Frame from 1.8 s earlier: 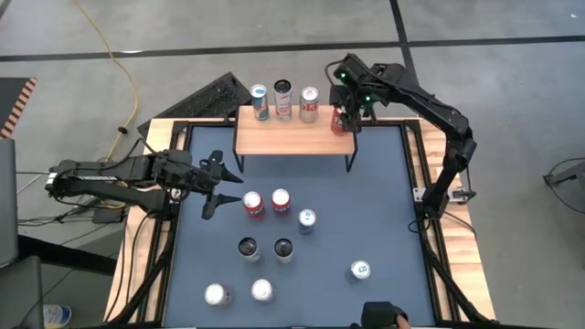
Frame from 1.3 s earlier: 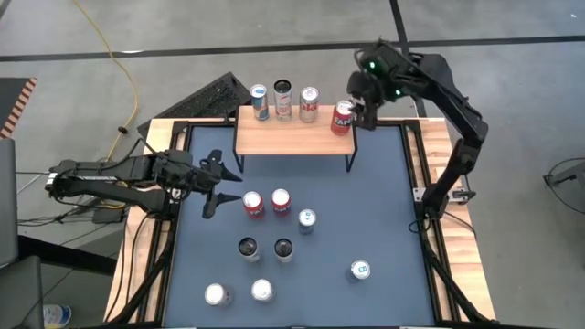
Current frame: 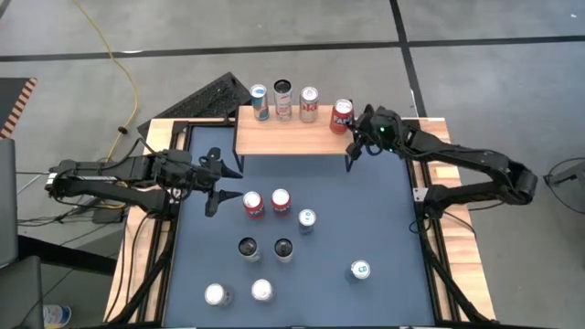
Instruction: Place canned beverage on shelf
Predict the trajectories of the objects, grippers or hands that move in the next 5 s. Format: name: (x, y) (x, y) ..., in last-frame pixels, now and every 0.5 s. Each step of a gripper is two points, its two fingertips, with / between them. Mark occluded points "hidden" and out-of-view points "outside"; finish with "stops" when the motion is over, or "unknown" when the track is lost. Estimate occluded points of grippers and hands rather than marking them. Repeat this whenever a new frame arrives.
red TaB can: (341, 116) (335, 111) (335, 110) (335, 108) (336, 106) stops
robot's left gripper: (242, 178)/(243, 193) (242, 178)/(243, 193) (242, 178)/(242, 194) (242, 178)/(242, 194) (242, 177)/(242, 192) (242, 176)/(243, 192) (239, 198)/(234, 214) (247, 195)/(244, 212) (238, 198)/(234, 216) (231, 197)/(227, 216) (228, 195)/(224, 213)
robot's right gripper: (349, 126)/(349, 126) (346, 115)/(346, 115) (333, 128)/(333, 128) (331, 121)/(331, 121) (332, 117)/(332, 117) (326, 113)/(326, 113) (344, 141)/(345, 136) (354, 184)/(354, 165) (327, 204)/(326, 186) (311, 222)/(307, 203) (308, 230)/(303, 211)

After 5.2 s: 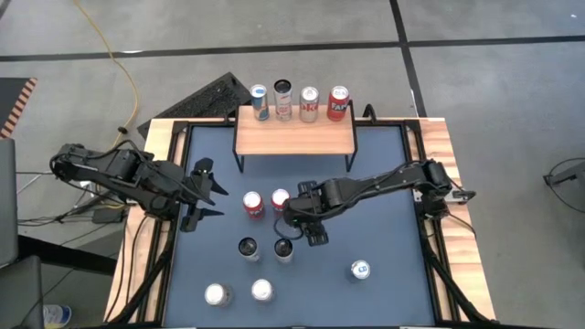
blue and silver Red Bull can: hidden hidden hidden hidden hidden hidden hidden (297, 143) (301, 138) (305, 131) (308, 131)
robot's right gripper: (305, 227)/(302, 208) (304, 225)/(304, 206) (301, 225)/(304, 206) (301, 226)/(305, 207) (304, 227)/(306, 210) (312, 223)/(313, 211) (310, 200)/(308, 187) (304, 153)/(304, 139) (303, 135)/(303, 122) (309, 134)/(309, 122) (311, 136)/(310, 124)

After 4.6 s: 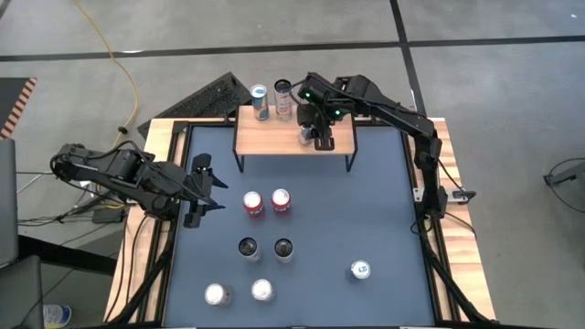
robot's left gripper: (228, 188)/(225, 206) (228, 188)/(225, 206) (229, 188)/(227, 206) (229, 188)/(227, 207) (229, 189)/(226, 207) (229, 190)/(226, 209) (230, 190)/(226, 209) (230, 192)/(225, 211) (230, 192)/(225, 211) (230, 186)/(227, 205) (242, 179)/(242, 195)
robot's right gripper: (309, 134)/(308, 121) (312, 137)/(311, 124) (313, 137)/(312, 123) (312, 136)/(311, 121) (312, 136)/(311, 121) (310, 136)/(309, 120) (310, 135)/(309, 120) (309, 135)/(308, 119) (307, 132)/(307, 113) (319, 127)/(318, 105) (372, 145)/(373, 139)

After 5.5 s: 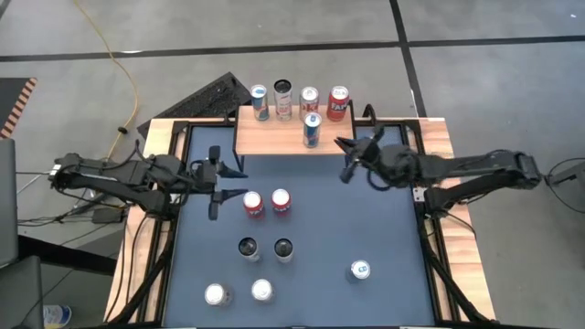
robot's left gripper: (248, 177)/(248, 189) (257, 156)/(257, 157) (288, 140)/(290, 156) (299, 117)/(304, 135) (304, 120)/(307, 139) (306, 119)/(307, 138) (309, 121)/(311, 138) (312, 122)/(313, 140) (313, 120)/(314, 138) (317, 123)/(317, 137) (312, 128)/(312, 139)
robot's right gripper: (336, 140)/(337, 139) (331, 137)/(331, 137) (343, 161)/(350, 145) (341, 174)/(348, 156) (342, 179)/(348, 160) stops

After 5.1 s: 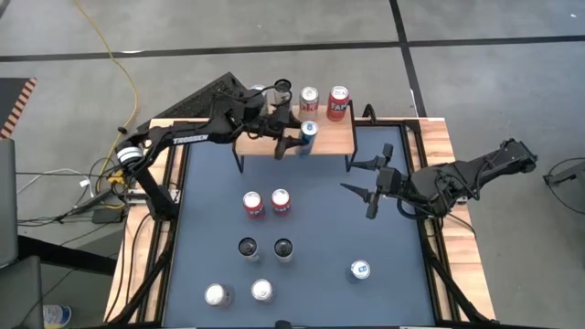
blue and silver Red Bull can: (307, 138) (289, 135) (274, 131) (264, 127) (260, 125) stops
robot's left gripper: (308, 129)/(308, 141) (290, 124)/(291, 136) (269, 120)/(273, 132) (259, 118)/(263, 129) (258, 117)/(262, 128) (256, 119)/(261, 131) (254, 118)/(261, 134) (242, 113)/(250, 129) (219, 127)/(225, 145) (193, 147)/(193, 154) (189, 156)/(189, 156)
robot's right gripper: (342, 182)/(347, 164) (342, 184)/(347, 165) (342, 183)/(347, 165) (341, 183)/(347, 165) (341, 183)/(347, 165) (341, 183)/(347, 164) (341, 183)/(347, 164) (341, 183)/(347, 164) (301, 164)/(303, 161) (247, 159)/(247, 159) (251, 139)/(251, 139)

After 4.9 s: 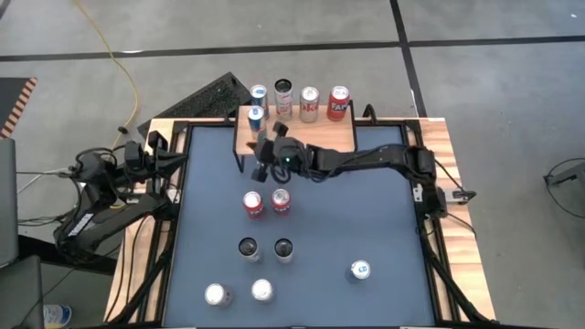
robot's left gripper: (189, 155)/(189, 155) (189, 156)/(189, 156) (192, 158)/(192, 158) (192, 158)/(192, 158) (192, 158)/(192, 158) (192, 158)/(192, 158) (192, 158)/(192, 158) (193, 158)/(193, 158) (192, 156)/(192, 156) (193, 164)/(193, 164) (200, 175)/(198, 180)
robot's right gripper: (249, 143)/(249, 143) (255, 129)/(255, 129) (258, 125)/(258, 125) (254, 129)/(254, 129) (256, 125)/(256, 125) (257, 123)/(257, 123) (262, 130)/(262, 130) (266, 126)/(266, 126) (266, 123)/(266, 123) (274, 145)/(274, 145) (335, 183)/(336, 176)

